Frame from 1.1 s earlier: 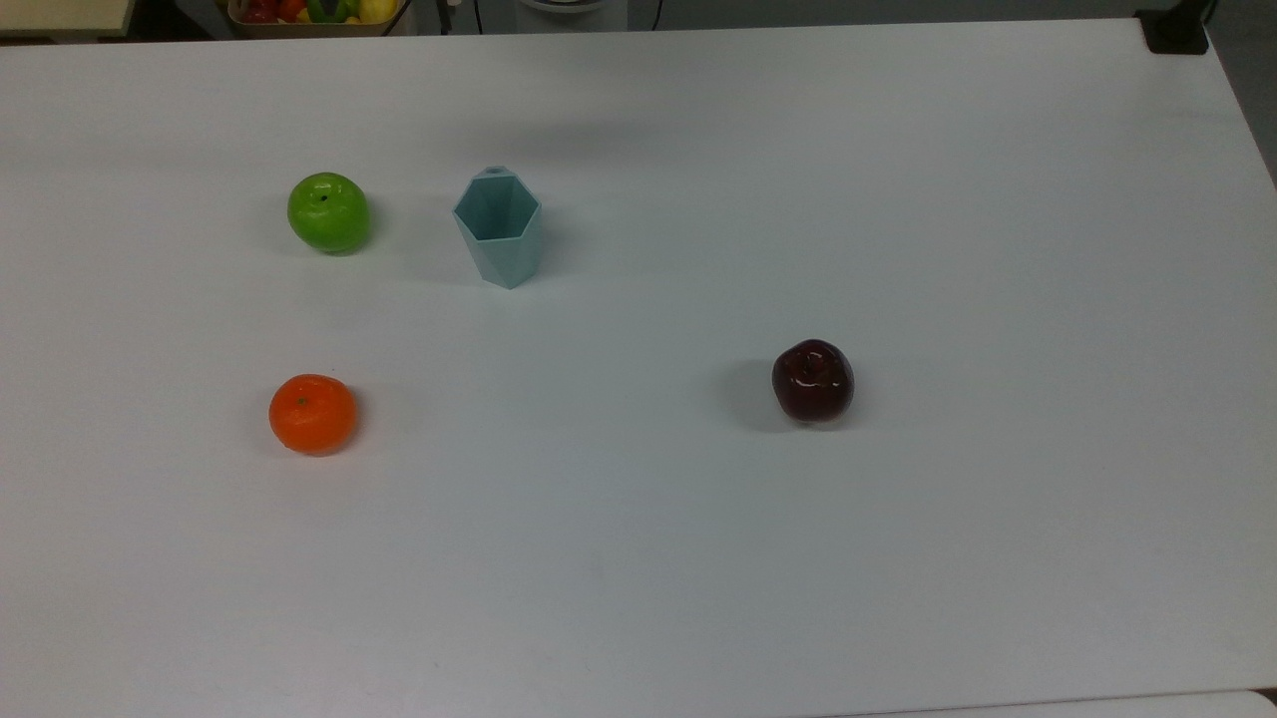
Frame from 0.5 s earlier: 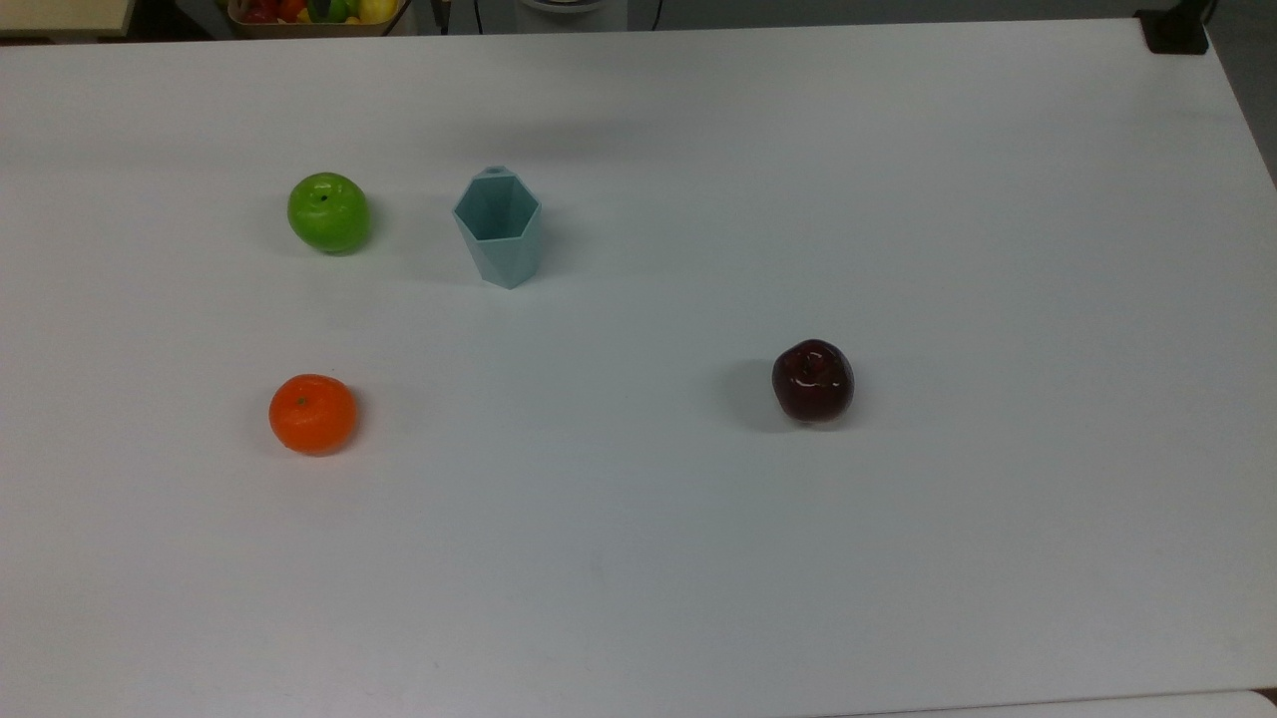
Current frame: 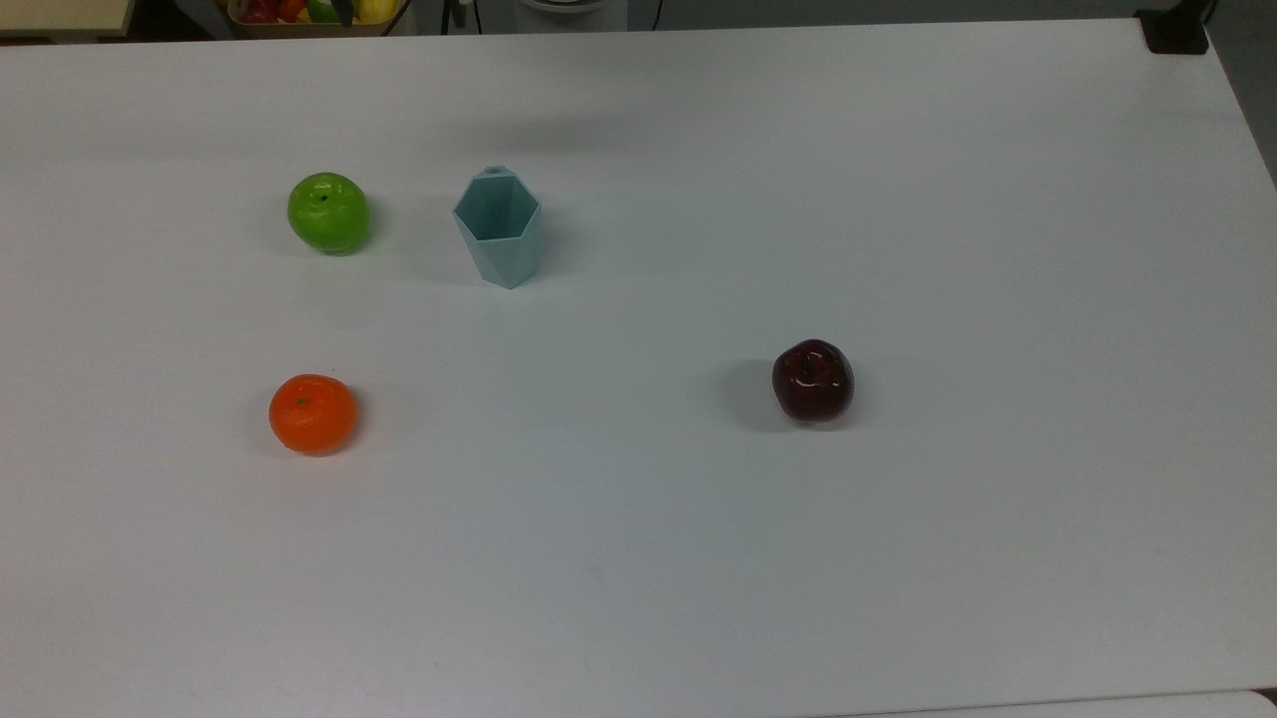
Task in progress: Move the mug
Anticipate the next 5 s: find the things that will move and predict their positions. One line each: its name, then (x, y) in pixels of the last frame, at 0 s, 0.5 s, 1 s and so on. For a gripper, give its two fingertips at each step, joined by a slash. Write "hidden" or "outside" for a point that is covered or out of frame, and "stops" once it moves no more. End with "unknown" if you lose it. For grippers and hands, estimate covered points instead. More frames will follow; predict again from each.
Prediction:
light blue hexagonal mug: (499, 227) (499, 227) (499, 227) (499, 227) (499, 227) (499, 227) (499, 227) (499, 229) (493, 236) (467, 248) (447, 304)
gripper: (352, 21)/(455, 20) (396, 30)/(489, 28) (398, 69)/(490, 69) (412, 117)/(489, 115) (448, 153)/(521, 148) (464, 176)/(530, 170) (474, 182)/(523, 178) (485, 183)/(514, 180) (487, 183)/(509, 181) (467, 189)/(490, 190) (455, 251)/(478, 253)

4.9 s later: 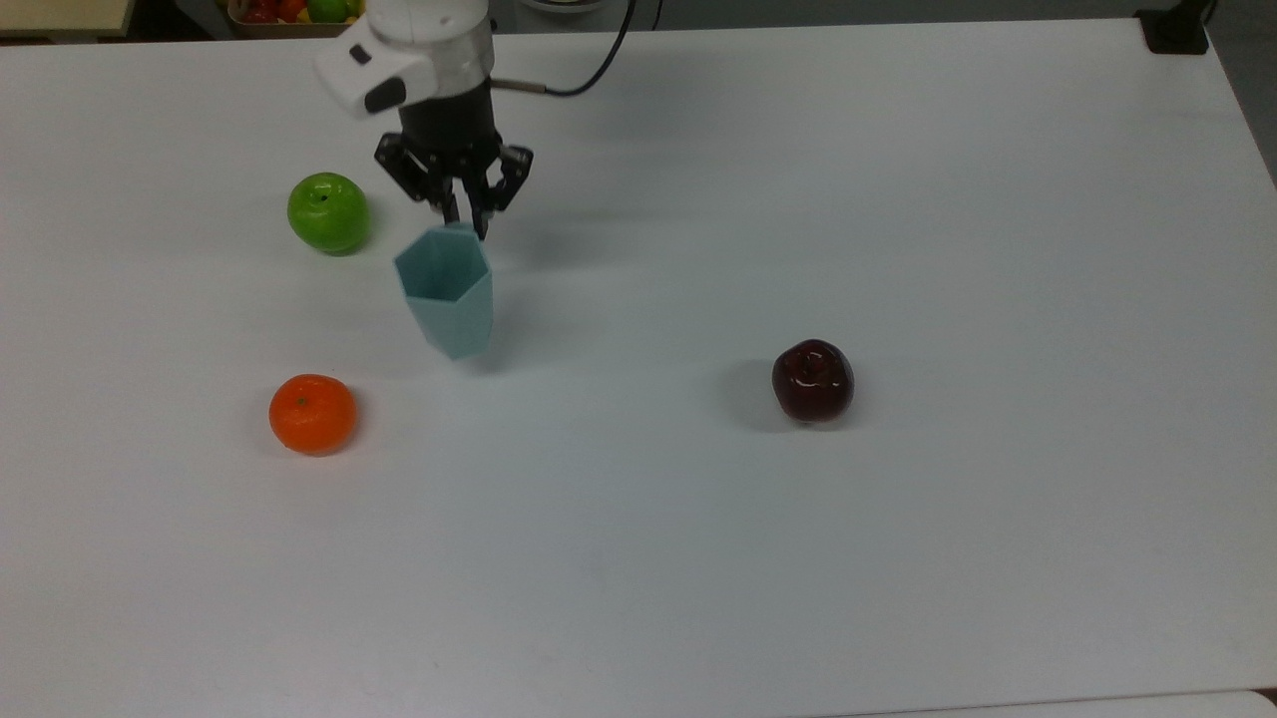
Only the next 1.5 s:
light blue hexagonal mug: (447, 291) (447, 359) (449, 367) (450, 368)
gripper: (457, 232)/(480, 234) (458, 299)/(480, 301) (449, 304)/(484, 307) (433, 296)/(509, 302)

